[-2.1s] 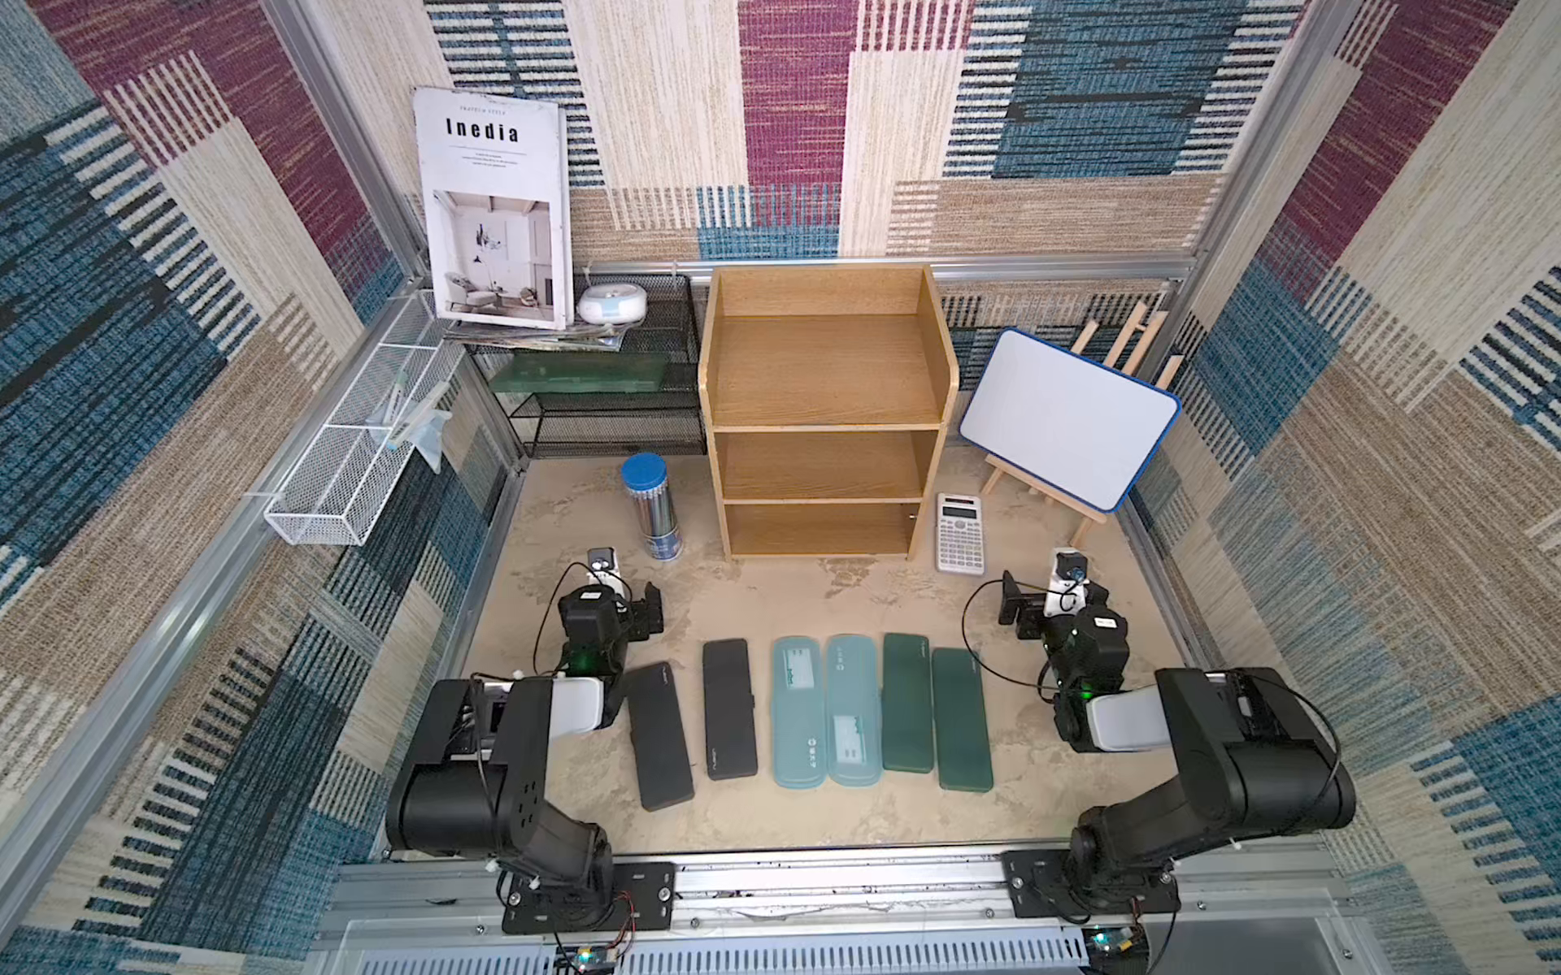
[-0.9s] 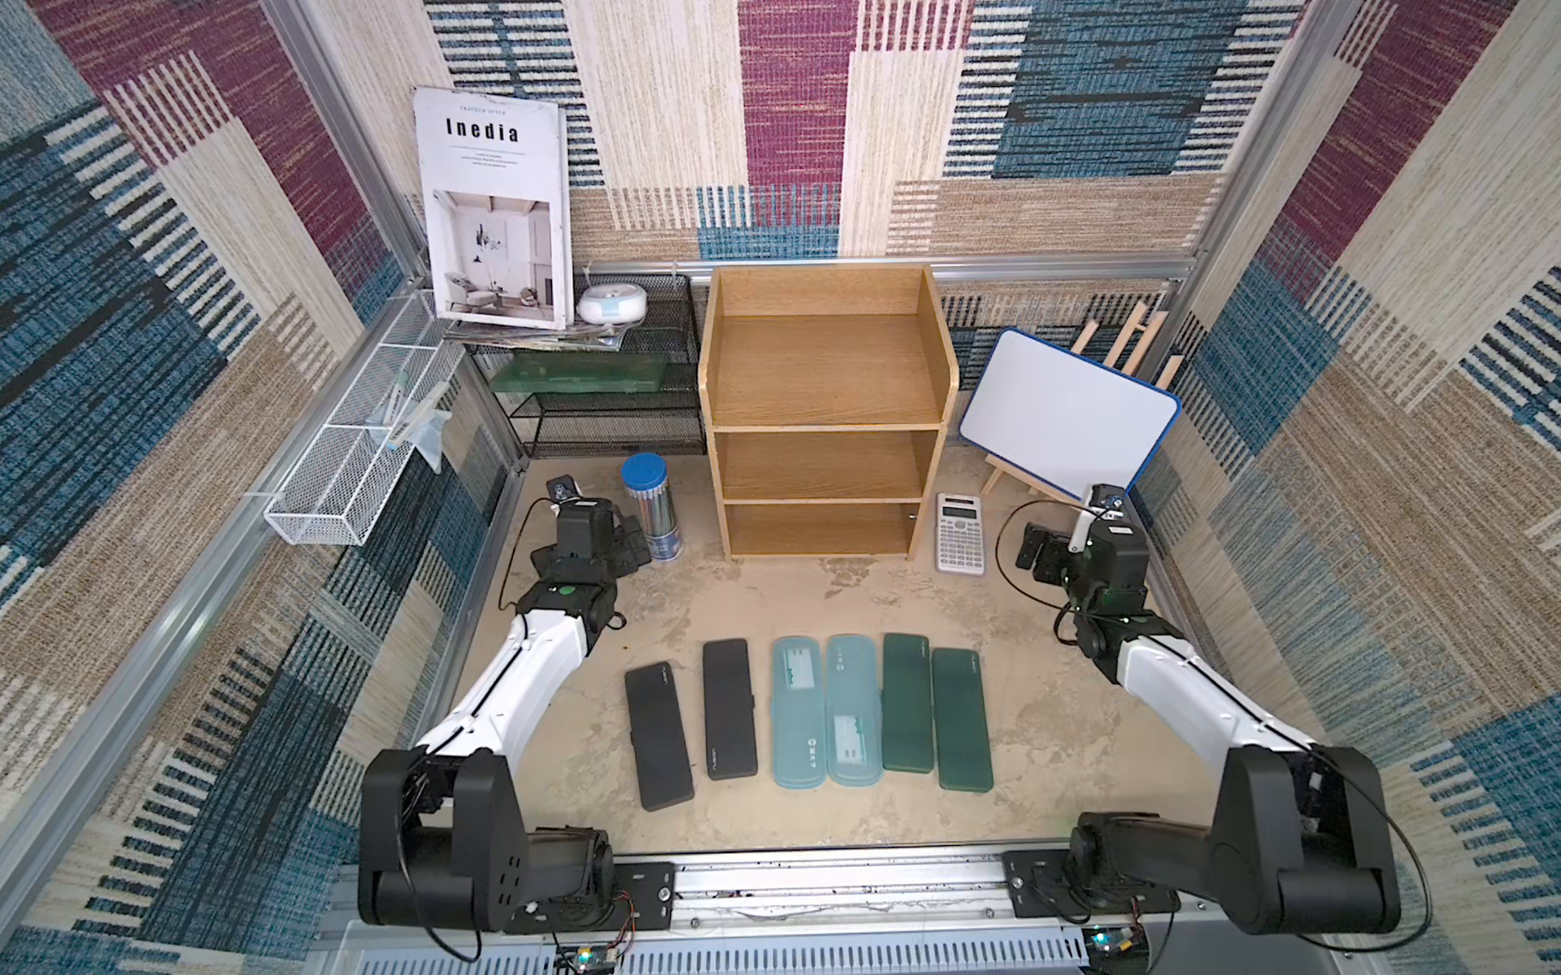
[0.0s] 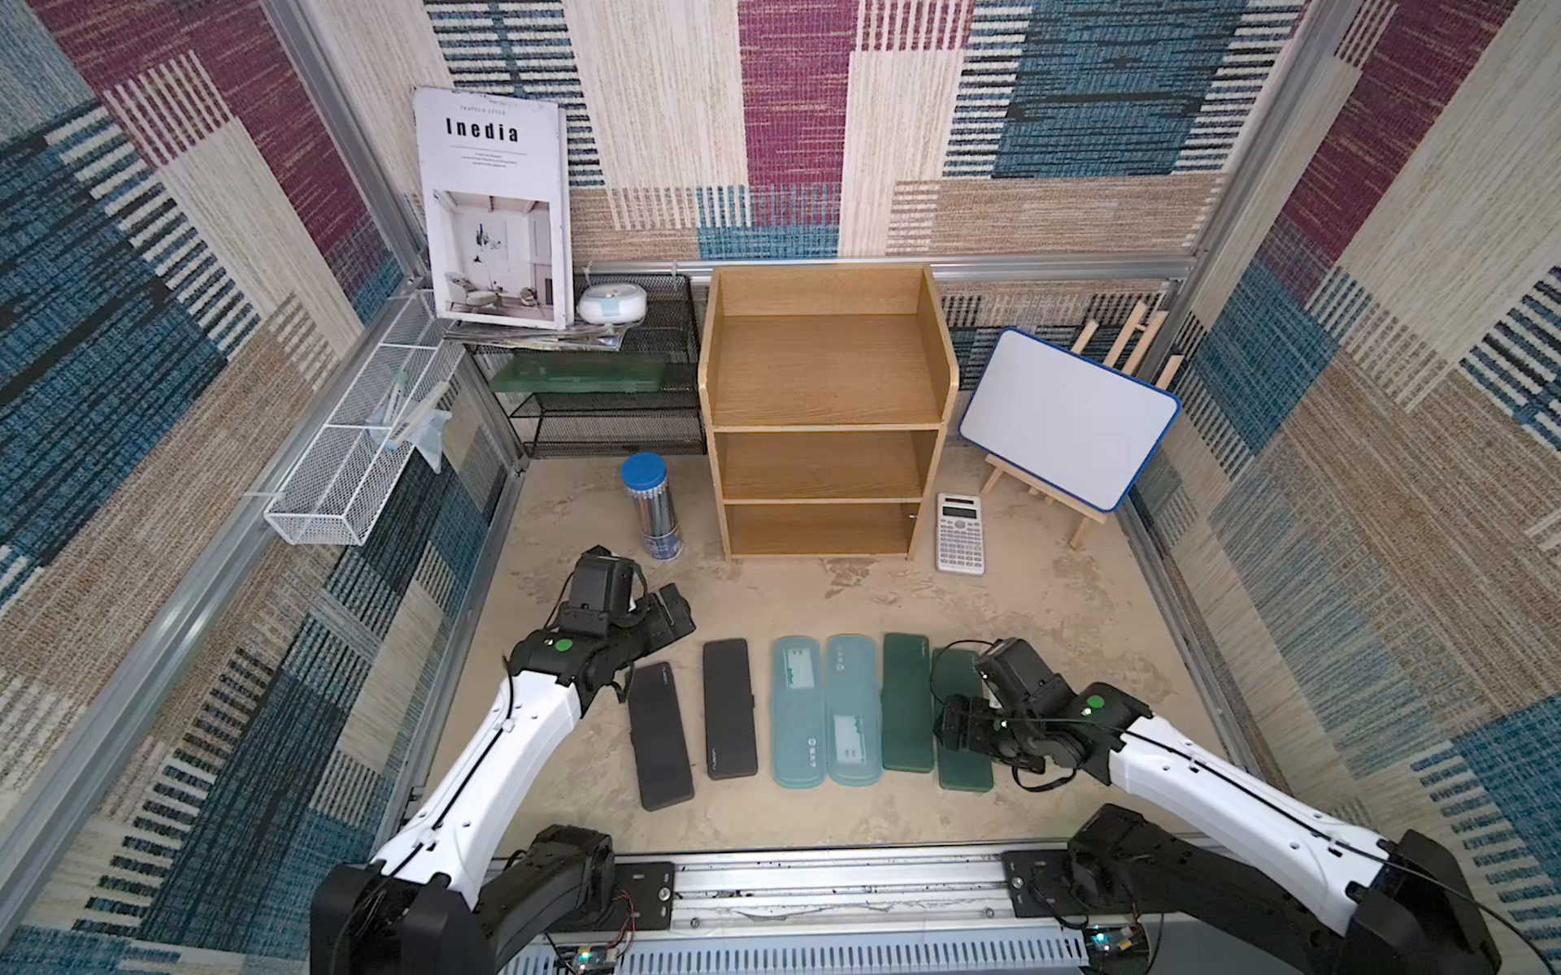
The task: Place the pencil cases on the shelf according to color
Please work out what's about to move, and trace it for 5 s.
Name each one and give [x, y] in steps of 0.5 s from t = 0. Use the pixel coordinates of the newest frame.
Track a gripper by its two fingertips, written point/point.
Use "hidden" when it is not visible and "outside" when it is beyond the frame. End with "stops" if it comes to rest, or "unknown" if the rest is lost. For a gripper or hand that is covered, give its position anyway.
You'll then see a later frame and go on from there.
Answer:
dark green pencil case: [961, 719] [961, 719] [961, 719] [961, 719] [963, 720] [968, 721] [968, 721] [968, 715] [937, 653] [902, 503] [893, 387]
robot's left gripper: [630, 637]/[688, 607] [644, 636]/[702, 609] [652, 632]/[709, 605] [653, 634]/[710, 608] [657, 636]/[714, 610] [658, 636]/[715, 610] [659, 638]/[716, 612] [662, 632]/[718, 606] [654, 605]/[712, 579] [649, 569]/[709, 544] [658, 558]/[718, 536]
robot's right gripper: [935, 729]/[991, 744] [932, 750]/[992, 762] [946, 750]/[1007, 763] [940, 747]/[1002, 760] [936, 753]/[999, 766] [940, 748]/[1005, 762] [946, 763]/[1013, 774] [947, 772]/[994, 778] [917, 725]/[968, 729] [865, 577]/[917, 574] [851, 408]/[901, 406]

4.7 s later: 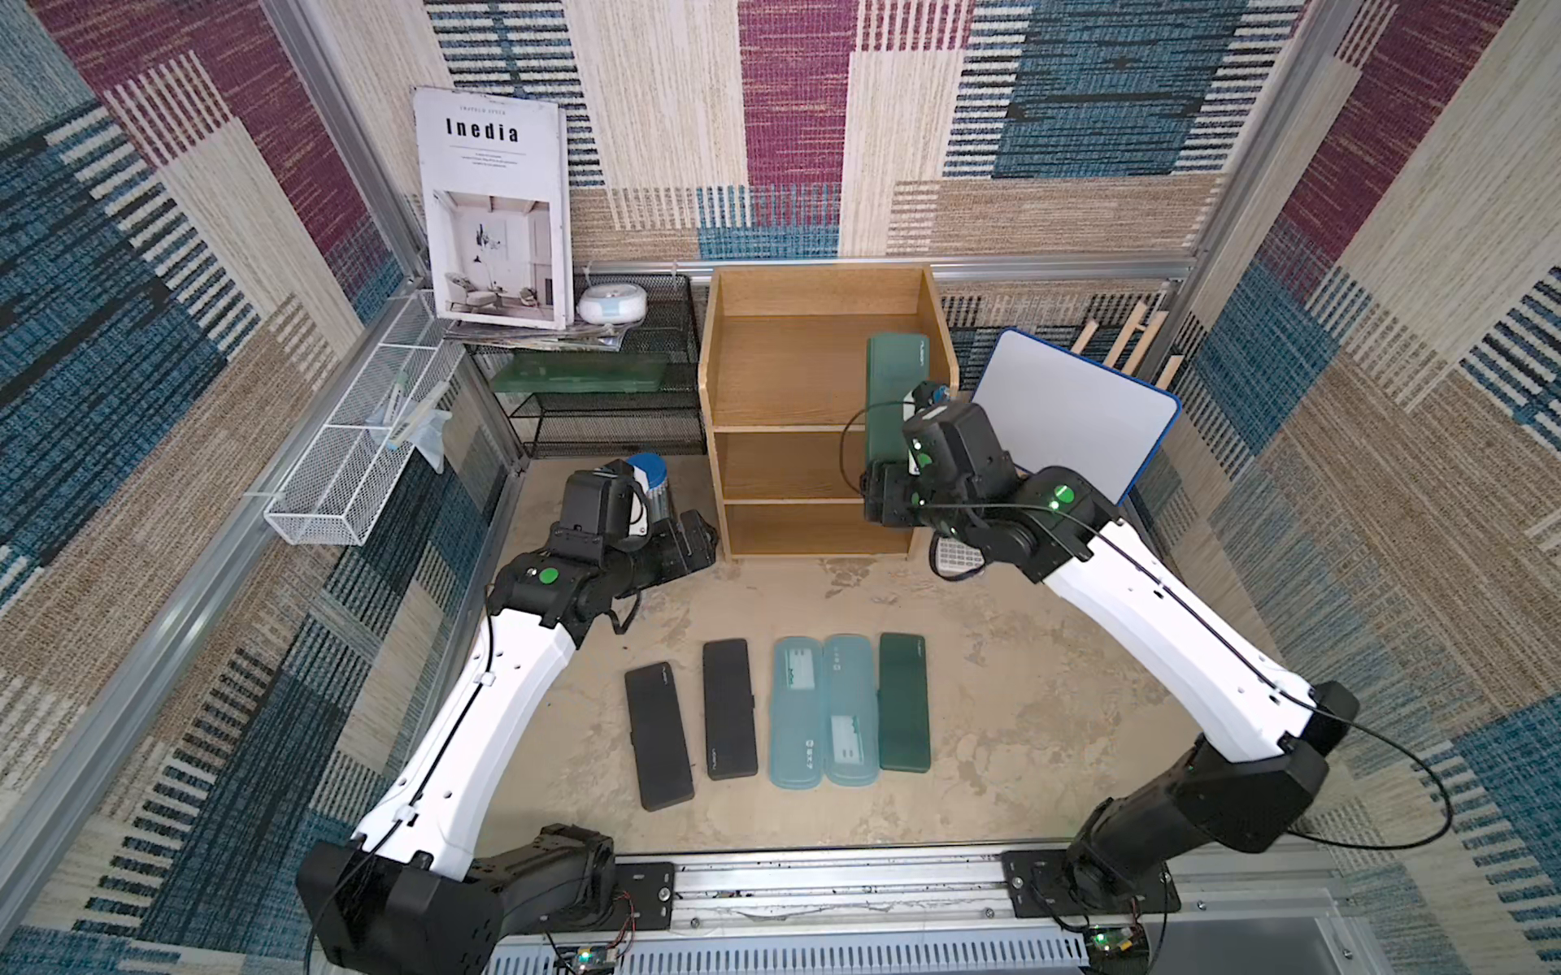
dark green pencil case: [895, 414] [892, 363] [881, 348] [868, 373] stops
robot's right gripper: [861, 481]/[912, 480] [861, 389]/[910, 387] [853, 393]/[912, 391] [859, 373]/[928, 372] [891, 452]/[958, 447] [890, 674]/[948, 674] [887, 722]/[948, 724] [889, 728]/[951, 734] [892, 717]/[954, 721] [878, 719]/[939, 721] [895, 734]/[959, 735]

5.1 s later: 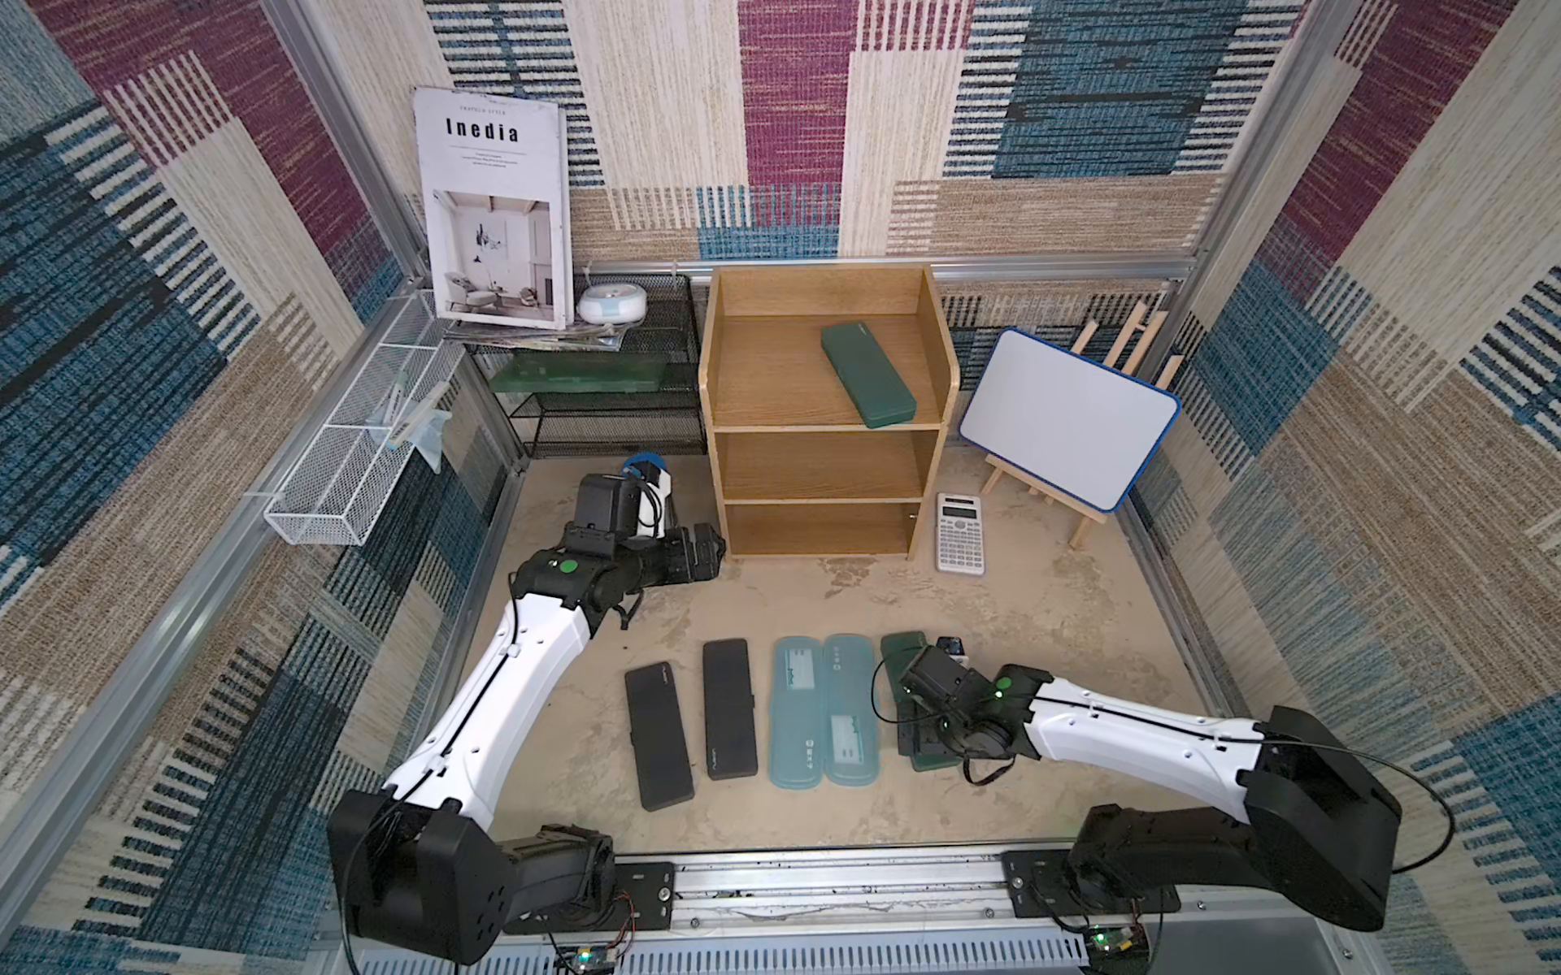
dark green pencil case: [920, 700] [920, 700] [920, 700] [908, 662] [873, 556] [796, 402] [790, 347] [788, 370] stops
robot's right gripper: [903, 734]/[968, 736] [899, 743]/[963, 740] [904, 751]/[960, 745] [900, 728]/[948, 725] [850, 605]/[900, 601] [770, 449]/[821, 440] [772, 389]/[820, 383] [763, 394]/[825, 387] [771, 352]/[841, 345] [821, 533]/[883, 517] [834, 688]/[892, 681]

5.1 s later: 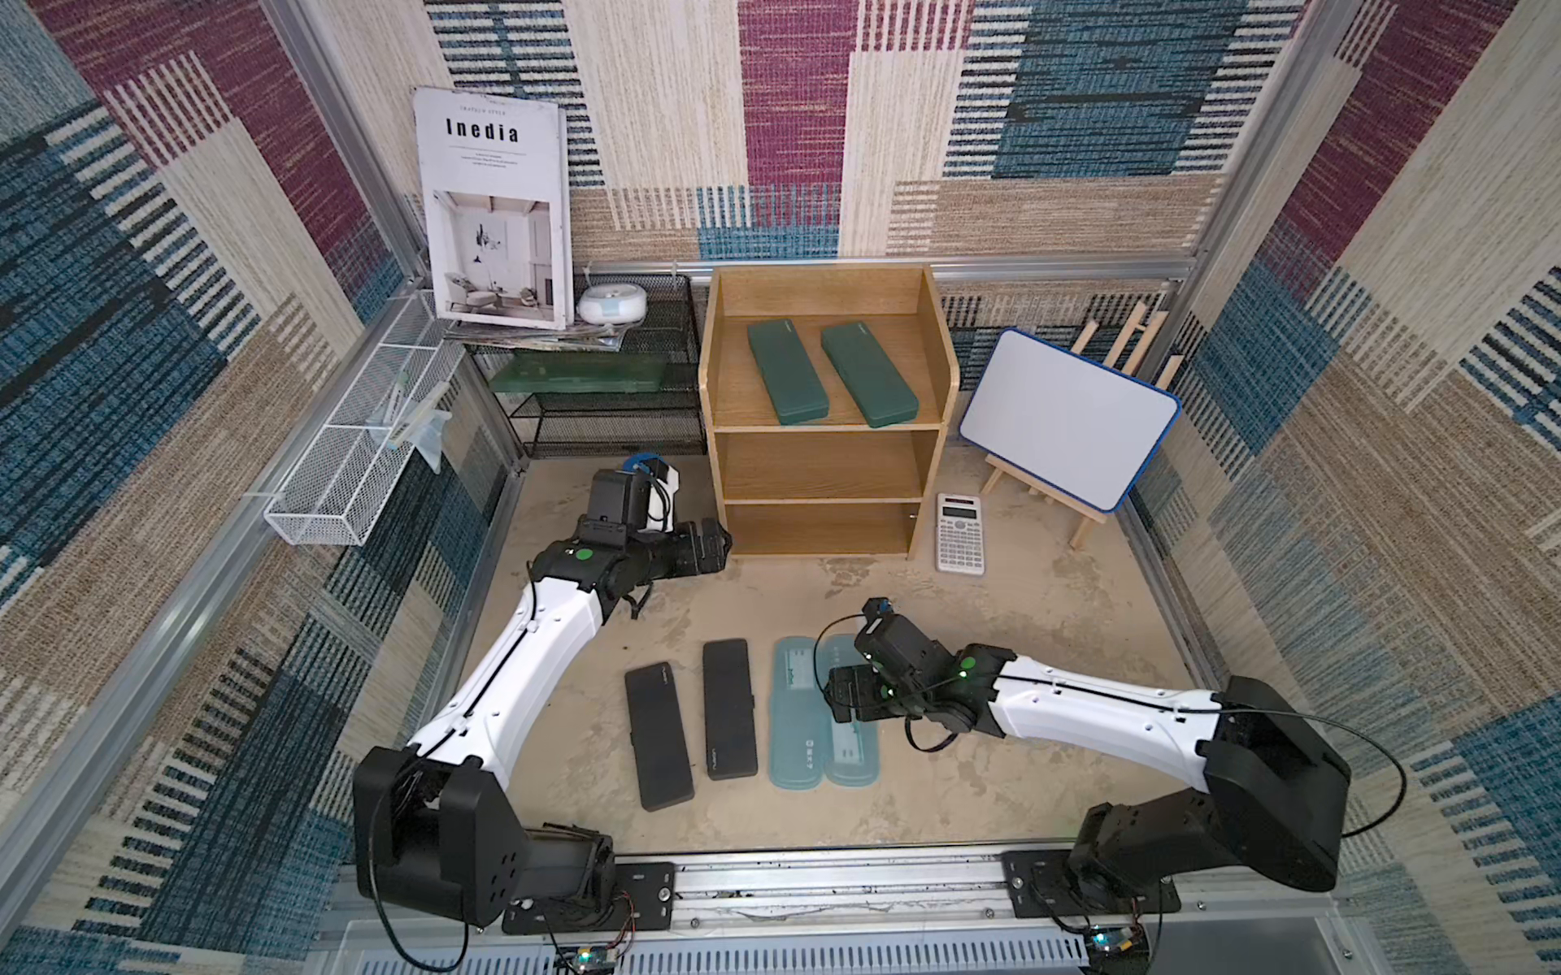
translucent light blue pencil case: [851, 709] [857, 709] [868, 711] [877, 712] [880, 712] [884, 712] [887, 712] [890, 689] [895, 622] [868, 497] [846, 475]
robot's right gripper: [825, 695]/[883, 687] [828, 715]/[888, 707] [854, 717]/[916, 711] [843, 725]/[907, 723] [851, 758]/[916, 756] [866, 765]/[930, 763] [873, 771]/[927, 766] [877, 757]/[927, 754] [872, 682]/[925, 680] [847, 553]/[896, 550] [828, 519]/[874, 515]

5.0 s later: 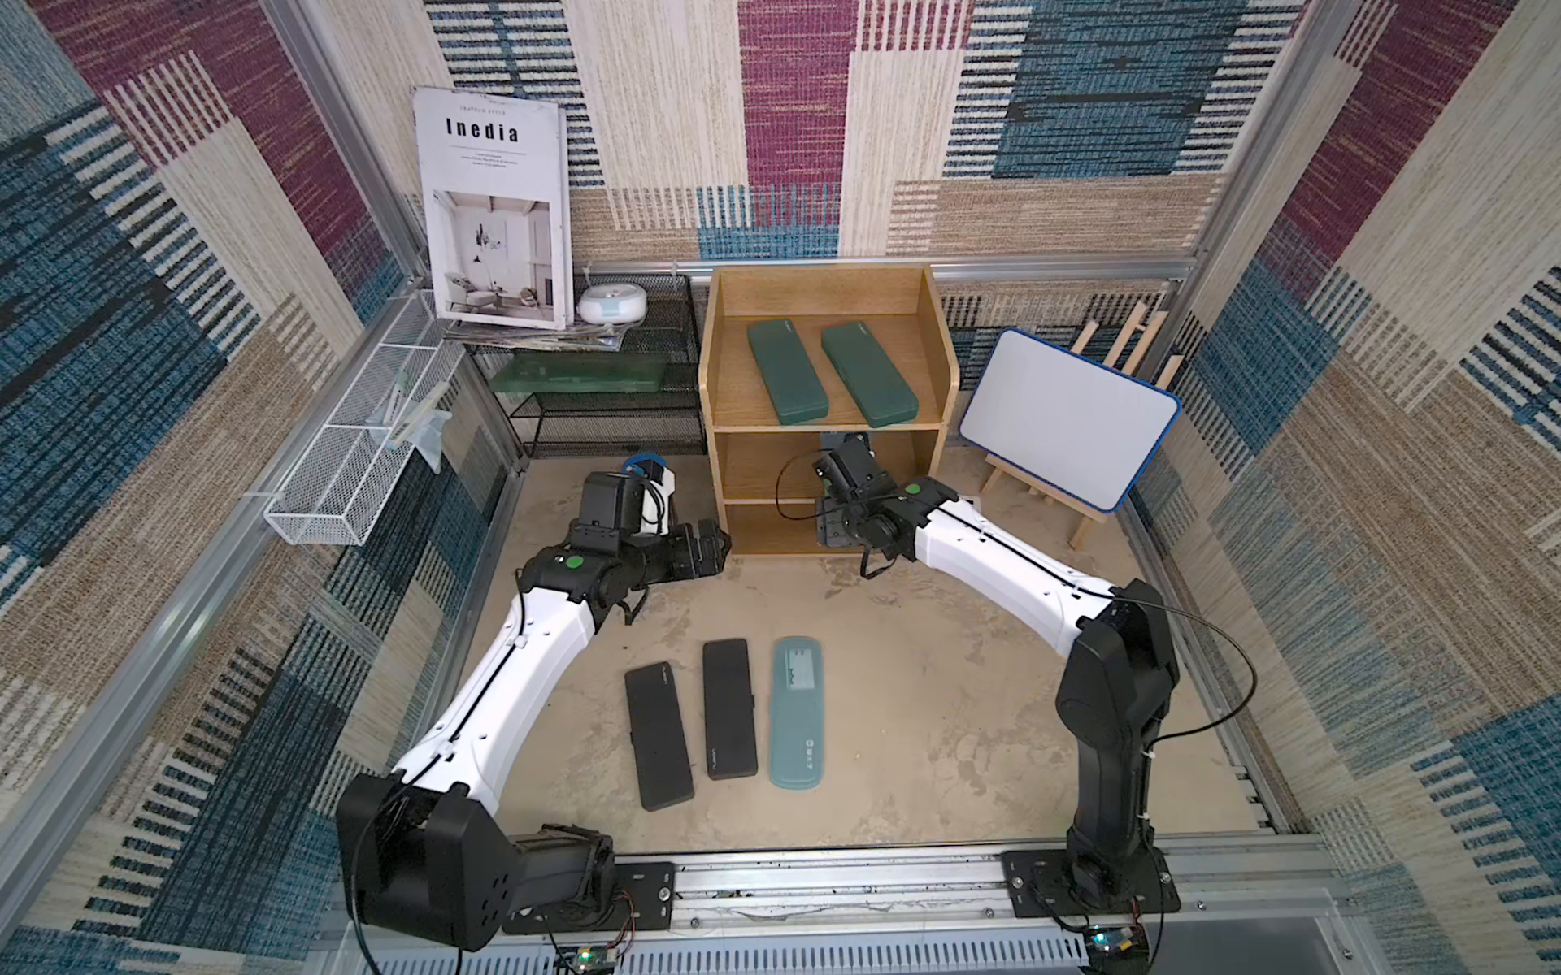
robot's left gripper: [672, 552]/[730, 542] [673, 552]/[731, 542] [673, 552]/[731, 542] [673, 553]/[731, 543] [673, 554]/[731, 544] [672, 553]/[730, 543] [675, 556]/[732, 545] [677, 556]/[734, 546] [663, 548]/[724, 543] [642, 540]/[706, 533] [649, 544]/[712, 535]
robot's right gripper: [828, 519]/[874, 515] [821, 518]/[878, 514] [831, 528]/[887, 523] [854, 564]/[877, 563] [830, 527]/[848, 527] [830, 507]/[850, 506] [850, 533]/[866, 533] [838, 519]/[854, 518] [789, 664]/[847, 658] [773, 725]/[834, 717] [776, 731]/[838, 724]

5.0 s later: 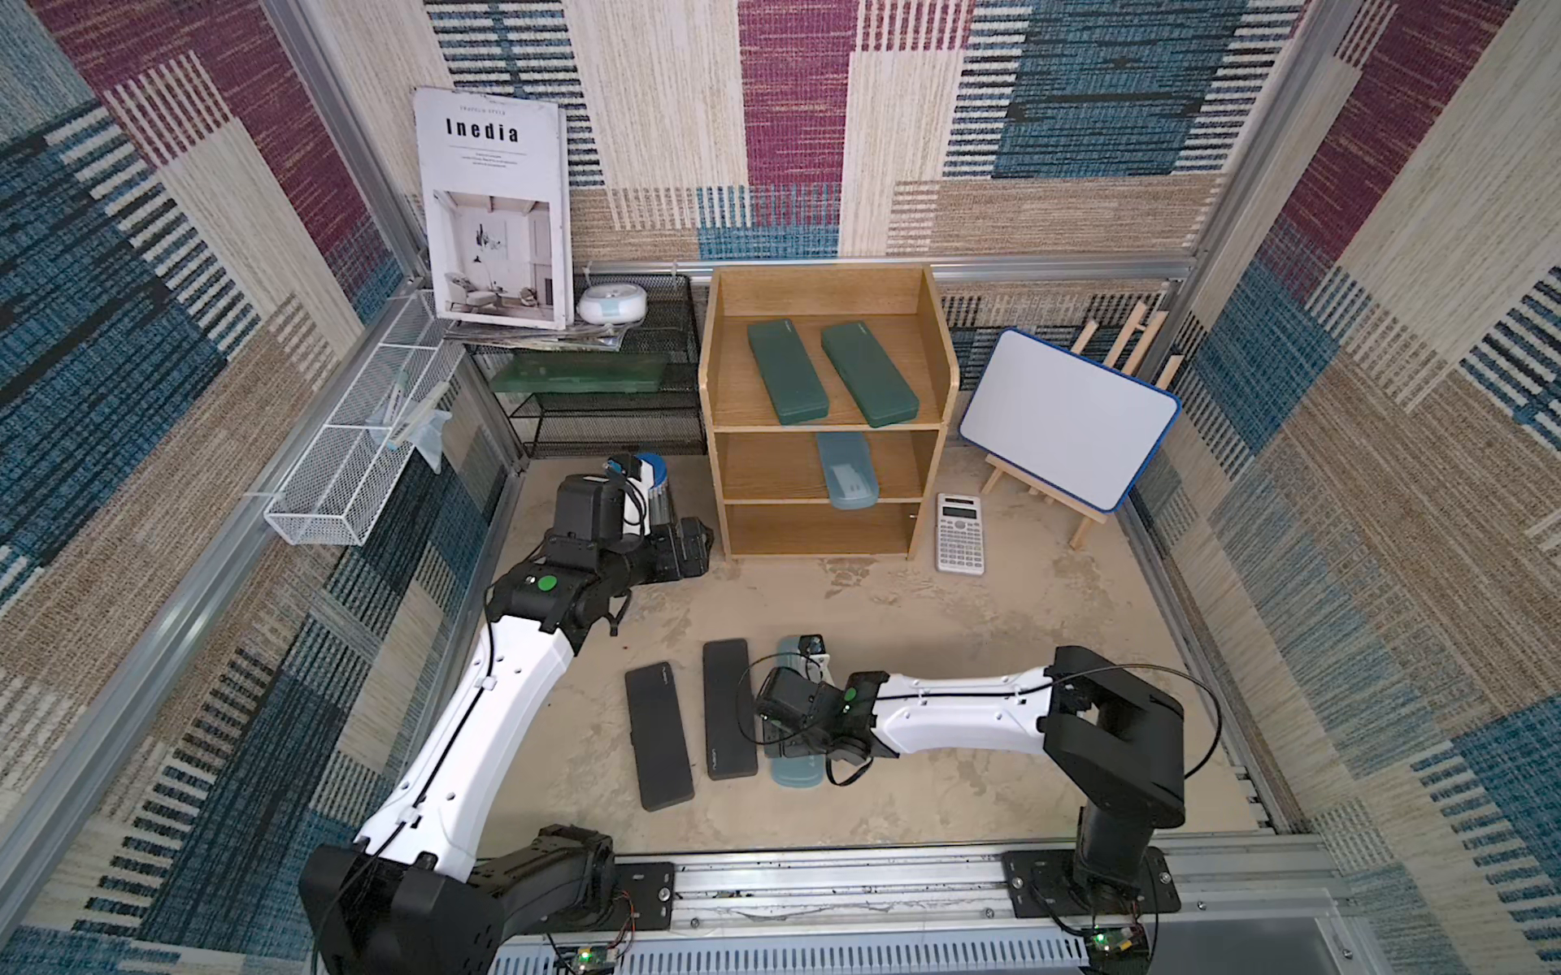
translucent light blue pencil case: [800, 709] [811, 709] [815, 709] [819, 712] [821, 716] [820, 637] [794, 521] [776, 474] stops
robot's left gripper: [649, 544]/[712, 535] [664, 549]/[724, 540] [650, 627]/[712, 613] [633, 656]/[697, 642] stops
robot's right gripper: [776, 731]/[838, 724] [809, 726]/[873, 722] [805, 756]/[869, 745] [802, 769]/[864, 757] [813, 766]/[857, 756] [801, 704]/[853, 697] [778, 558]/[827, 553] [757, 513]/[802, 506] [753, 511]/[809, 504] [757, 520]/[813, 513] [794, 562]/[817, 557]

